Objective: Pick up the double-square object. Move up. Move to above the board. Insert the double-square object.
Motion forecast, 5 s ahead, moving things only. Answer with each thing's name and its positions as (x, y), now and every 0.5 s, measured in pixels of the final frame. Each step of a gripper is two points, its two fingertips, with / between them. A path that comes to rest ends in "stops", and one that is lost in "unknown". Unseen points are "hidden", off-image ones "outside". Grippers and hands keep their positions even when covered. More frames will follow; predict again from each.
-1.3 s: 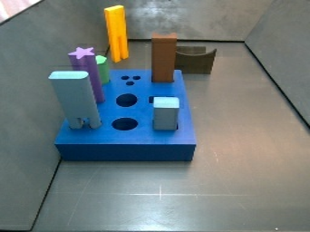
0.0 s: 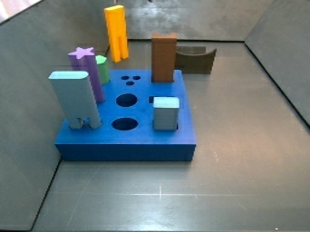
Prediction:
yellow double-square peg: (117, 33) (117, 33) (117, 33) (117, 33) (117, 33) (118, 32) (118, 31) (118, 25) (116, 11) (115, 1) (116, 0)
gripper: (150, 2)/(119, 4) (138, 11)/(111, 14) (130, 11)/(105, 16) (129, 14)/(106, 19) (130, 22)/(108, 28) (124, 23)/(114, 26) (123, 23)/(113, 25) (124, 17)/(114, 19) outside/(112, 0) outside outside

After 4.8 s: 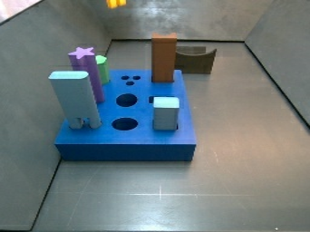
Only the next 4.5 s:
yellow double-square peg: (115, 0) (118, 0) (121, 0) (130, 0) (143, 1) (155, 2) (172, 36) (164, 46) (163, 54) (162, 60)
gripper: outside outside outside outside outside outside (187, 27)/(162, 27) (176, 36)/(153, 38) (170, 47)/(148, 48) (175, 50)/(153, 51)

